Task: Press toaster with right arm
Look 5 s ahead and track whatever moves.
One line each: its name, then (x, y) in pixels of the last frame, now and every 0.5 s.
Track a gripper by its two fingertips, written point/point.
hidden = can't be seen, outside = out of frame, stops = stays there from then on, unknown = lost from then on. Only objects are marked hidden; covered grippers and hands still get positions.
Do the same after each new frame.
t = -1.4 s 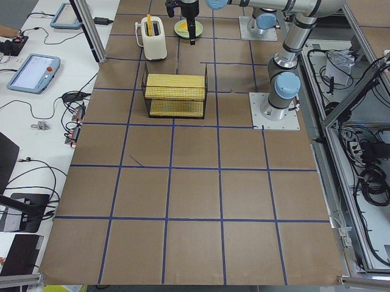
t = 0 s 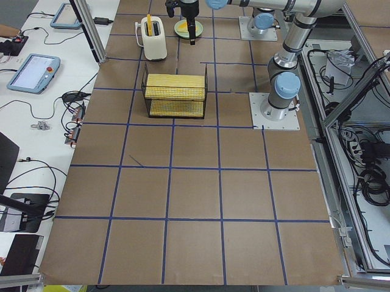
left gripper: outside outside outside outside (150, 15)/(150, 13) (150, 15)/(150, 14) (149, 16)/(149, 15) (148, 16)/(148, 15) (147, 16)/(147, 15) (145, 15)/(145, 14) (142, 12)/(142, 10)

